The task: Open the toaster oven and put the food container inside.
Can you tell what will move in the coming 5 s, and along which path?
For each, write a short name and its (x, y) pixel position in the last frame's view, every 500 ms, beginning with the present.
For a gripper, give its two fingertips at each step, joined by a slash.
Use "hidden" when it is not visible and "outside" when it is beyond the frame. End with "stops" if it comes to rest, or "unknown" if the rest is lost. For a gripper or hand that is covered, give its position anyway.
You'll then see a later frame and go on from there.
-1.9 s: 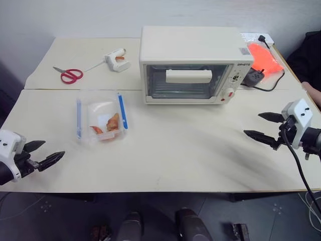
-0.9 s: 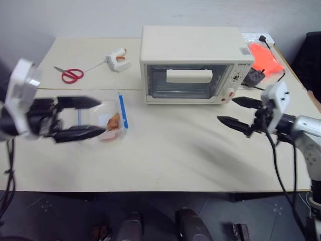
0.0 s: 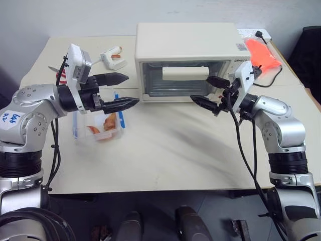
glass toaster oven door with white handle: (183, 79) (183, 84) (183, 87) (184, 91) (188, 99) (191, 110) (190, 117) (190, 119) (190, 119) (192, 120) (195, 121)
clear food container with blue clips holding chicken: (98, 117) (98, 117) (97, 117) (98, 117) (102, 115) (108, 114) (109, 113) (108, 113) (108, 113) (111, 113) (115, 112)
left gripper: (129, 78)/(139, 100) (131, 72)/(140, 91) (138, 65)/(141, 73) (148, 72)/(149, 75) (158, 88)/(159, 91) (162, 111)/(163, 114) (164, 121)/(165, 123) (159, 108)/(164, 117) (130, 96)/(142, 114) (110, 103)/(125, 121) (109, 95)/(127, 99)
right gripper: (205, 79)/(190, 96) (201, 84)/(185, 101) (201, 89)/(183, 106) (203, 95)/(185, 110) (241, 103)/(225, 123) (248, 105)/(232, 127) (247, 104)/(231, 126) (249, 102)/(232, 124) (246, 101)/(231, 123) (236, 96)/(226, 121) (231, 101)/(225, 128)

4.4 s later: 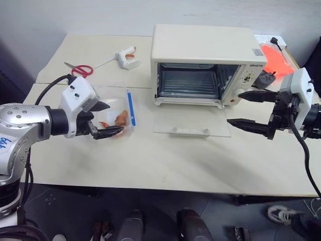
glass toaster oven door with white handle: (191, 119) (195, 121) (195, 121) (195, 121) (194, 122) (194, 122) (194, 122) (194, 122) (195, 122) (195, 120) (198, 121)
clear food container with blue clips holding chicken: (110, 113) (114, 112) (115, 112) (114, 112) (114, 112) (115, 112) (115, 112) (117, 112) (123, 116) (150, 116) (183, 112)
left gripper: (110, 106)/(124, 128) (107, 91)/(127, 95) (118, 111)/(127, 112) (117, 116)/(122, 113) (110, 113)/(115, 108) (108, 117)/(112, 112) (108, 124)/(110, 121) (101, 129)/(102, 126) (98, 120)/(99, 118) (124, 107)/(125, 105) (156, 97)/(157, 95)
right gripper: (238, 95)/(227, 120) (231, 100)/(225, 127) (230, 103)/(224, 130) (229, 104)/(223, 130) (228, 104)/(221, 129) (228, 103)/(221, 129) (228, 102)/(220, 128) (229, 100)/(221, 126) (231, 100)/(222, 125) (238, 103)/(227, 128) (249, 109)/(236, 132)

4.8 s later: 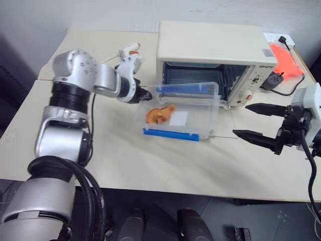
glass toaster oven door with white handle: (196, 120) (200, 121) (203, 122) (200, 122) (197, 121) (196, 121) (193, 119) stops
clear food container with blue clips holding chicken: (179, 111) (191, 113) (200, 115) (197, 115) (194, 114) (193, 113) (192, 107) (197, 89) (194, 85) (193, 76) (194, 80)
left gripper: (151, 98)/(152, 96) (165, 96)/(166, 94) (173, 96)/(174, 95) (158, 103)/(159, 103) (144, 110)/(145, 112) (146, 134)/(147, 136) (164, 126)/(164, 128) (181, 107)/(181, 109) (178, 102)/(178, 104) (175, 81)/(177, 84) (158, 89)/(163, 95)
right gripper: (245, 107)/(232, 131) (256, 111)/(241, 134) (263, 116)/(247, 136) (250, 126)/(241, 138) (237, 135)/(234, 140) (218, 143)/(218, 145) (206, 131)/(206, 133) (207, 109)/(207, 111) (205, 102)/(205, 104) (207, 98)/(206, 101) (230, 116)/(226, 121)

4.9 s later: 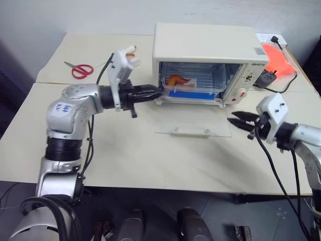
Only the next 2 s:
glass toaster oven door with white handle: (192, 119) (192, 119) (192, 119) (193, 116) (202, 81)
left gripper: (160, 89)/(165, 93) (149, 89)/(156, 102) (138, 89)/(147, 110) (136, 87)/(146, 108) (133, 80)/(144, 103)
right gripper: (231, 113)/(227, 118) (225, 129)/(222, 132) (218, 145)/(217, 146) (218, 127)/(217, 129) (220, 87)/(220, 89)

